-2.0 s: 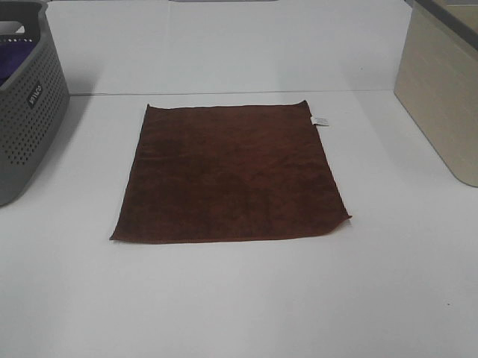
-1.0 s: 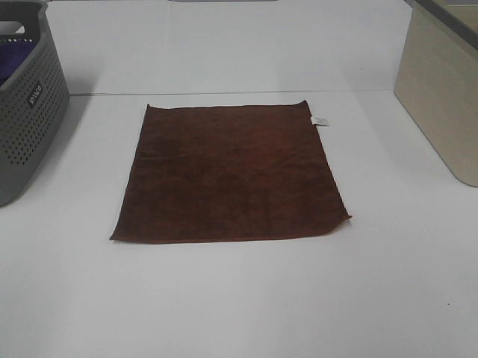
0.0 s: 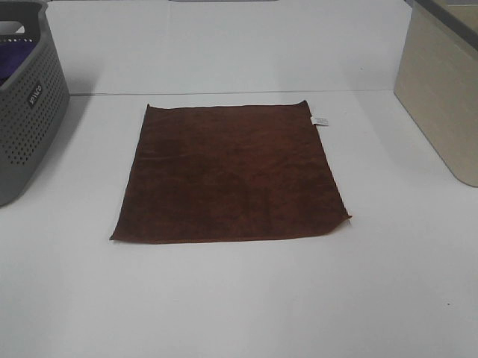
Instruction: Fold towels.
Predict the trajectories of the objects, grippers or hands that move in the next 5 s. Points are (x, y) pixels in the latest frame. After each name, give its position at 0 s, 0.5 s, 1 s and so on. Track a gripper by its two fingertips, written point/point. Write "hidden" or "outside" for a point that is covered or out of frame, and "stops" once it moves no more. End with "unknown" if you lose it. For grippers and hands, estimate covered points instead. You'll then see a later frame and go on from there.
left gripper: outside outside outside outside outside (14, 154)/(0, 182) (40, 170)/(4, 198) (90, 184)/(43, 215) (127, 186)/(89, 220) (136, 195)/(100, 227) (144, 203)/(116, 227)
right gripper: outside outside outside outside outside (429, 132)/(477, 152) (392, 148)/(443, 169) (349, 161)/(389, 185) (333, 169)/(367, 193) (326, 186)/(359, 209) (319, 198)/(344, 217)

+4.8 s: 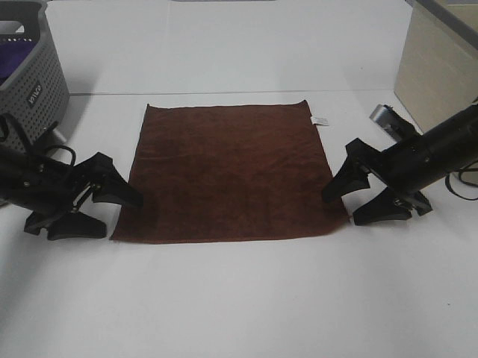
brown towel: (230, 175) (229, 173) (229, 174) (233, 205) (235, 197) (236, 178) (237, 170) stops
left gripper: (142, 201)/(107, 231) (148, 205)/(131, 221) (146, 209)/(143, 214) (128, 241)/(123, 247) (136, 205)/(131, 210) (149, 155)/(145, 160) (156, 139)/(151, 144) (158, 135)/(146, 140) (159, 138)/(132, 143) (159, 141)/(119, 146) (148, 148)/(103, 159)
right gripper: (323, 196)/(354, 219) (314, 202)/(329, 215) (313, 212)/(317, 219) (335, 260)/(340, 267) (328, 213)/(333, 220) (316, 151)/(320, 157) (311, 136)/(316, 142) (310, 131)/(323, 137) (310, 131)/(339, 139) (311, 132)/(355, 141) (314, 138)/(365, 148)

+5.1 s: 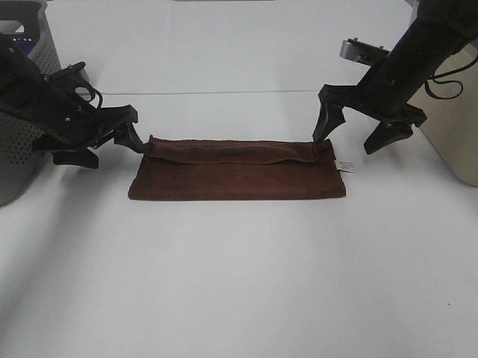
brown towel: (238, 171) (238, 171) (238, 171) (224, 169) (224, 160) (238, 159) (246, 163) (248, 162) (250, 161) (253, 161) (254, 160)
left gripper: (143, 150)/(98, 163) (161, 155)/(122, 171) (173, 154)/(147, 166) (154, 158)/(148, 163) (187, 122)/(183, 126) (245, 111)/(234, 117) (276, 130)/(248, 139) (243, 121)/(210, 132) (211, 112)/(173, 124) (203, 115)/(164, 126) (201, 107)/(162, 117)
right gripper: (315, 140)/(367, 151) (317, 143)/(369, 153) (317, 143)/(369, 153) (317, 143)/(369, 151) (317, 143)/(369, 151) (317, 143)/(369, 151) (307, 136)/(357, 147) (272, 110)/(313, 133) (237, 83)/(269, 118) (252, 107)/(285, 137) (272, 109)/(310, 131)

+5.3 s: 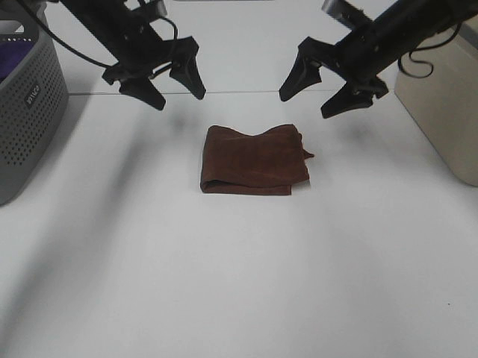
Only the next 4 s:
right gripper: (282, 97)/(323, 113) (333, 61)/(394, 60) (399, 87)/(477, 81) (463, 222)/(477, 239) outside outside outside outside outside

